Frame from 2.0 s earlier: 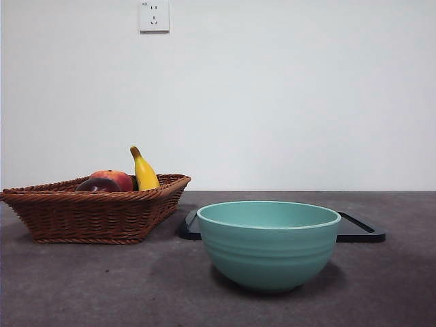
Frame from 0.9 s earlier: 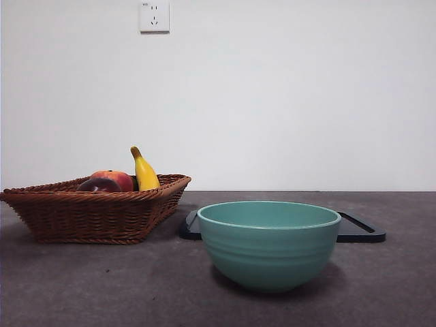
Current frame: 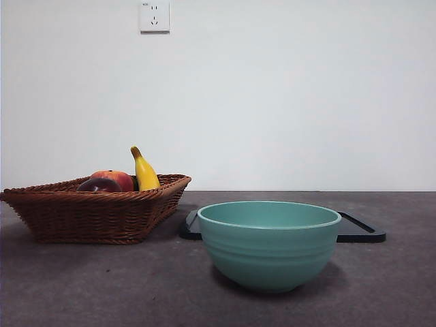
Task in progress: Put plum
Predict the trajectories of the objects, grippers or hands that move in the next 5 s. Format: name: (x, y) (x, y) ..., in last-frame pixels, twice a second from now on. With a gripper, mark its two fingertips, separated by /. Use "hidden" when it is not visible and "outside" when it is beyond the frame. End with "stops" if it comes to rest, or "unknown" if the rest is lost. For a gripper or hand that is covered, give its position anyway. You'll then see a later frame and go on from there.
dark red plum: (99, 200) (99, 200) (99, 200) (99, 200) (99, 200) (99, 200) (99, 199) (101, 187) (159, 89) (252, 134) (271, 220)
left gripper: outside outside (2, 35)/(40, 11) (39, 93)/(88, 69) (68, 150)/(114, 140) (78, 188)/(121, 181) (80, 205)/(125, 201) (83, 192)/(124, 188) (138, 95)/(181, 77) (224, 132)/(280, 118) (251, 215)/(299, 224)

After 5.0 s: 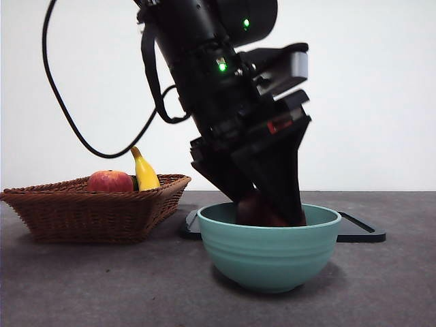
dark red plum: (270, 219) (274, 236) (274, 236) (274, 236) (274, 236) (274, 236) (274, 236) (274, 236) (272, 217) (262, 170) (276, 164)
teal bowl: (269, 245) (269, 245) (269, 245) (269, 245) (269, 245) (269, 245) (269, 245) (269, 245) (267, 227) (257, 179) (272, 170)
left gripper: (251, 214)/(298, 223) (254, 229)/(305, 238) (256, 158)/(299, 153) (152, 21)/(187, 0) (86, 18)/(112, 0) (67, 49)/(78, 0) (62, 58)/(69, 0) (63, 57)/(71, 0) (68, 56)/(75, 0) stops
right gripper: outside outside outside outside outside (379, 33)/(420, 83) (326, 129)/(370, 155) (302, 211)/(339, 216) (303, 208)/(312, 208) (291, 161)/(299, 163) (301, 158)/(308, 159)

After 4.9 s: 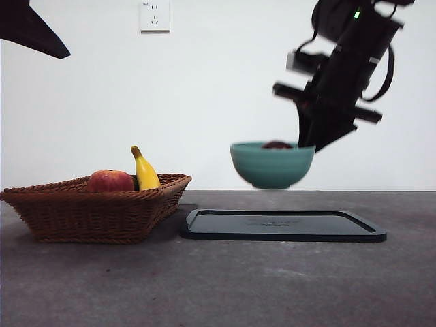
dark red plum: (277, 159) (273, 200) stops
teal bowl: (272, 165) (270, 206) stops
left gripper: (68, 56)/(75, 0) (68, 56)/(75, 0) (72, 54)/(78, 0) (78, 52)/(84, 0) (78, 52)/(84, 0) (79, 51)/(86, 0) (126, 30)/(151, 2) (212, 75)/(249, 43) (244, 149)/(282, 137) (253, 188)/(291, 183) (261, 199)/(298, 196)
right gripper: (302, 153)/(308, 154) (299, 192)/(306, 194) (310, 102)/(327, 107) (357, 21)/(379, 30) (409, 0)/(431, 13) outside outside outside outside outside outside

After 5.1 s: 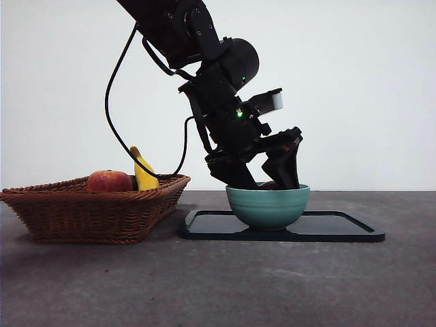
dark red plum: (273, 200) (270, 198) (251, 105) (213, 25) hidden (92, 137) (103, 196) (112, 200) (116, 198) stops
left gripper: (262, 200)/(299, 197) (258, 200)/(290, 197) (237, 105)/(270, 99) (198, 27)/(235, 12) outside (79, 136)/(116, 133) (93, 197)/(126, 196) (88, 186)/(127, 183) (81, 103)/(116, 88) (64, 37)/(86, 0) (54, 34)/(72, 0)

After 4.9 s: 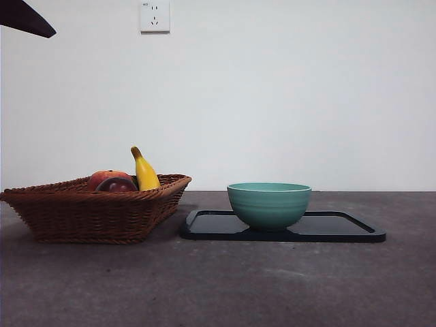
teal bowl: (269, 206) (269, 206) (269, 206) (269, 206) (270, 206) (272, 166) (291, 56) (287, 152) (276, 225) (274, 244) (274, 244)
right gripper: outside outside (309, 117)/(341, 127) (296, 178)/(319, 183) (300, 193)/(310, 196) (304, 153)/(309, 154) (330, 41)/(338, 45) (323, 125)/(332, 128) (311, 199)/(321, 200) (301, 213)/(326, 215) (321, 66)/(350, 80)

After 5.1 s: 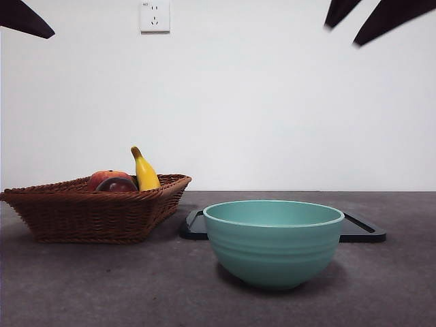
left gripper: (52, 35)/(70, 0) (52, 35)/(70, 0) (52, 35)/(70, 0) (61, 9)/(78, 0) (62, 5)/(79, 0) (62, 5)/(79, 0) outside outside outside outside outside

